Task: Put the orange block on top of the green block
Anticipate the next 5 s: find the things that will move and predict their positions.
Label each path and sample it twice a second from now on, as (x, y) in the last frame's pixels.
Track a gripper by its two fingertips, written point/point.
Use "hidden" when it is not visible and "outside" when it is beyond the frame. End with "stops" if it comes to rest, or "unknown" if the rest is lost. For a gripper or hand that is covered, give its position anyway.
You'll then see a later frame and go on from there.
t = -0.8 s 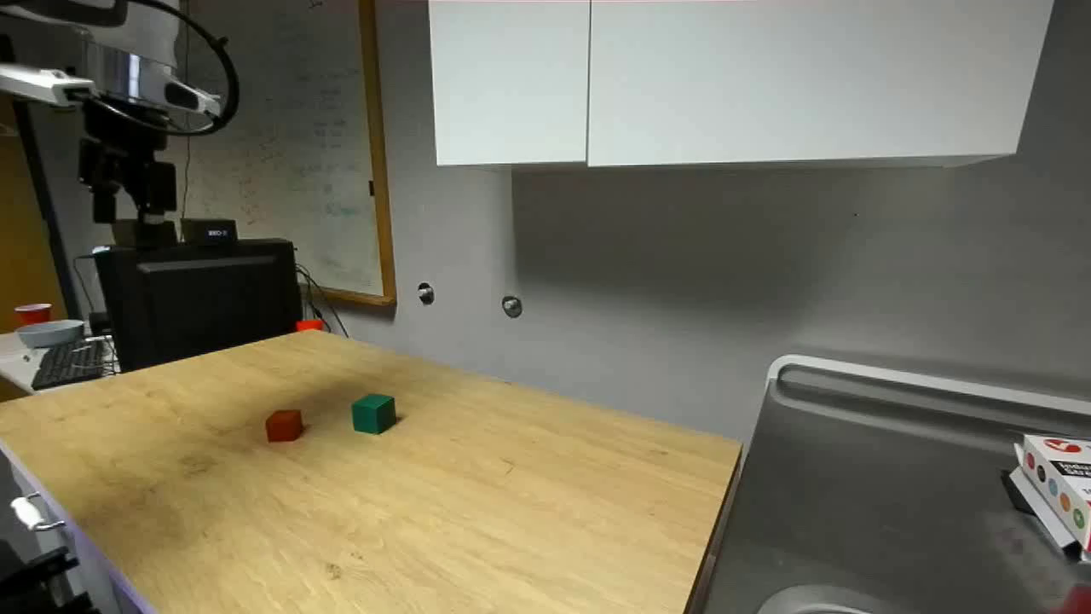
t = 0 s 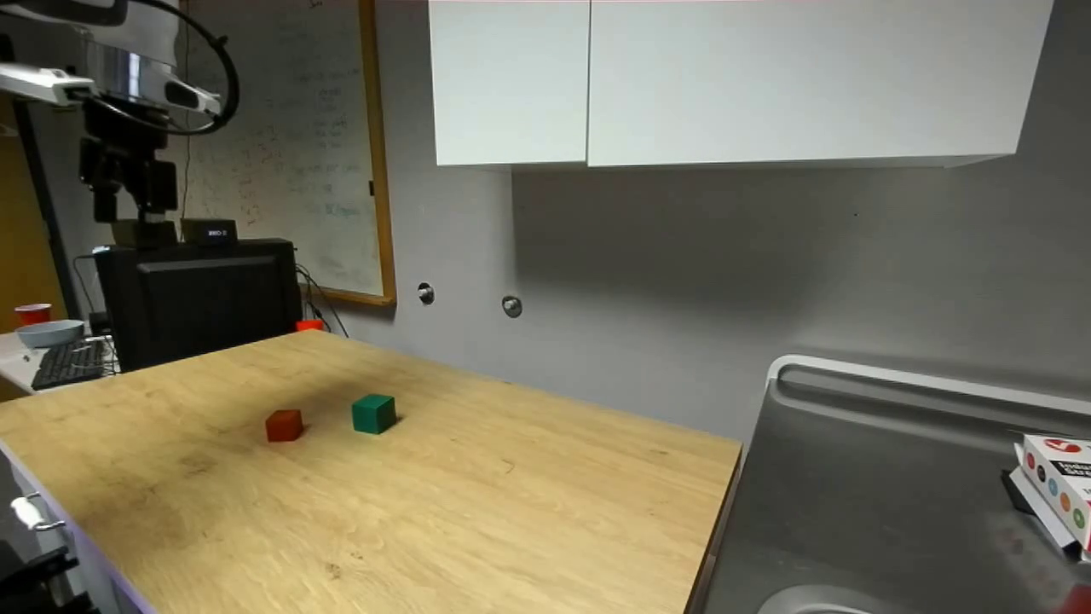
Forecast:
orange block: (285, 425) (285, 425) (285, 425) (285, 425) (285, 425) (285, 425) (287, 423) (304, 408) (333, 389) (358, 376) (366, 388)
gripper: (148, 240)/(107, 223) (191, 259)/(160, 241) (252, 317)/(242, 292) (257, 384)/(265, 357) (263, 412)/(278, 387) (267, 428)/(285, 406) (271, 435)/(282, 422) (293, 413)/(301, 403) (324, 393)/(331, 384) (350, 380)/(357, 370) (359, 396)/(366, 386)

